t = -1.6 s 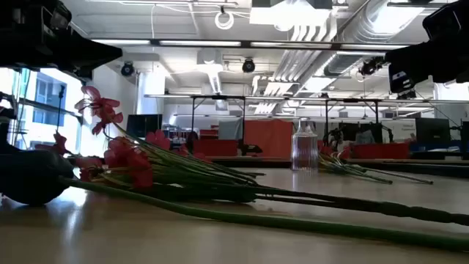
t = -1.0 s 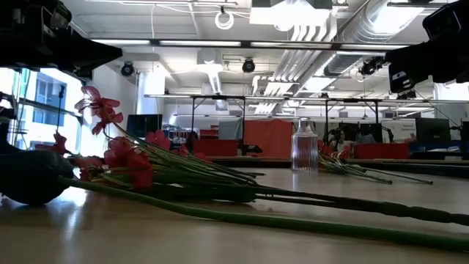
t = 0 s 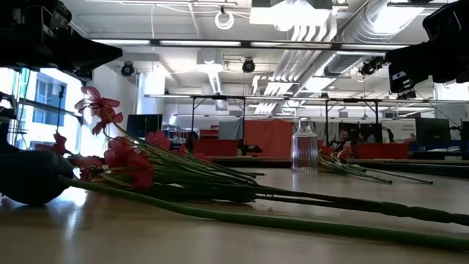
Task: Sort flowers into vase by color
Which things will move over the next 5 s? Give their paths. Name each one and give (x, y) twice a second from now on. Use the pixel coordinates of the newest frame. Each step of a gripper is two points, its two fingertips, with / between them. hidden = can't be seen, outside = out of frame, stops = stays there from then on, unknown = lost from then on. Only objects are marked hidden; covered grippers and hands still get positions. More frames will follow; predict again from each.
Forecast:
robot's right gripper: (388, 58)/(388, 58) (388, 58)/(388, 58) (388, 58)/(388, 58) (388, 58)/(388, 58) (388, 58)/(388, 58) (388, 58)/(388, 59) (388, 58)/(388, 59) (388, 58)/(388, 59) (377, 10)/(377, 10) (363, 11)/(363, 11) (377, 101)/(387, 104)

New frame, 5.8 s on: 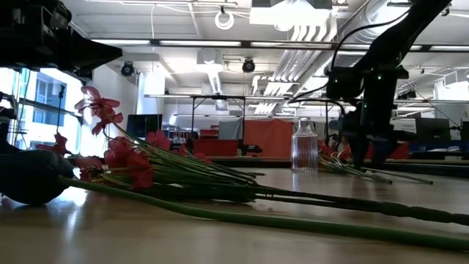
dark tulip with green leaves: (361, 171) (370, 152) (379, 121) (354, 48) (326, 27) (312, 42) (305, 59) (304, 72) (303, 85) (307, 90) (317, 88)
robot's right gripper: (358, 172)/(373, 174) (376, 177)/(377, 177) (403, 125)/(403, 125) (338, 44)/(338, 44) (324, 23)/(324, 23) (306, 42)/(306, 42) (301, 58)/(301, 58) (300, 63)/(300, 63) (294, 63)/(298, 68) (302, 68)/(305, 73) (309, 43)/(311, 48)

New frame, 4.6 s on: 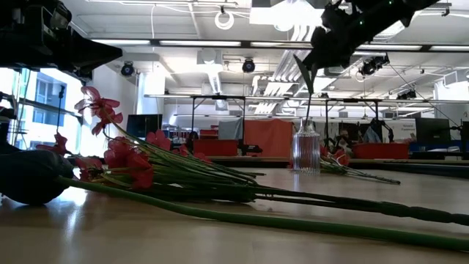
dark tulip with green leaves: (309, 90) (320, 88) stops
robot's right gripper: (303, 64)/(306, 69) (310, 38)/(312, 43) outside outside (386, 53)/(376, 75) (271, 115)/(271, 123) (218, 133)/(226, 134) (212, 162)/(222, 162) (210, 159)/(220, 160) (222, 158)/(232, 159) (215, 163)/(225, 166)

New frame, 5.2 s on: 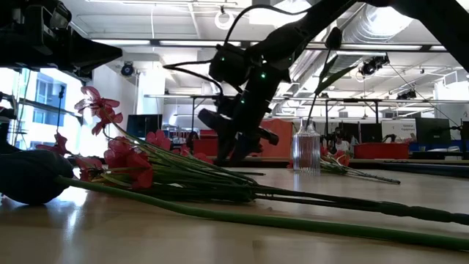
dark tulip with green leaves: (196, 171) (196, 171) (205, 146) (213, 122) (215, 110) (207, 118) (200, 126) (209, 134) (215, 94) (219, 23) hidden
red flower sprig: (195, 163) (195, 163) (194, 152) (194, 141) (194, 133) (194, 131) (194, 129) (193, 149) (195, 155) stops
robot's right gripper: (219, 164)/(229, 166) (217, 173)/(226, 173) (225, 175)/(225, 175) (250, 123)/(250, 123) (237, 50)/(237, 50) (242, 32)/(242, 32) (227, 90)/(227, 90) (255, 106)/(255, 106) (271, 68)/(271, 68) (288, 8)/(288, 8) (293, 9)/(293, 9)

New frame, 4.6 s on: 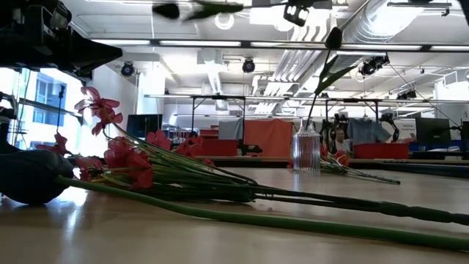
dark tulip with green leaves: (221, 9) hidden hidden hidden hidden hidden hidden hidden hidden hidden (241, 4)
robot's left gripper: (121, 53)/(121, 53) (121, 53)/(121, 53) (121, 53)/(121, 53) (121, 50)/(121, 50) outside outside outside outside outside outside outside
robot's right gripper: (293, 3)/(293, 3) outside outside outside outside outside outside outside outside outside outside

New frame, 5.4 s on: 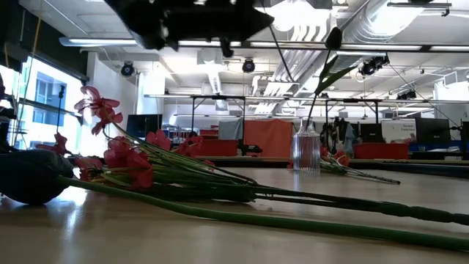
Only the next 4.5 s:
dark tulip with green leaves: (265, 15) (277, 38) (278, 43) (282, 53) (286, 64) (287, 72) (288, 80) (288, 86) (288, 89) (288, 90)
robot's left gripper: (275, 20)/(275, 20) (287, 51)/(287, 51) (288, 54)/(288, 54) (291, 64)/(291, 64) (293, 75)/(293, 75) (294, 85)/(297, 83) (295, 88)/(304, 81) (277, 78)/(288, 70) (253, 66)/(262, 58) (207, 43)/(214, 24)

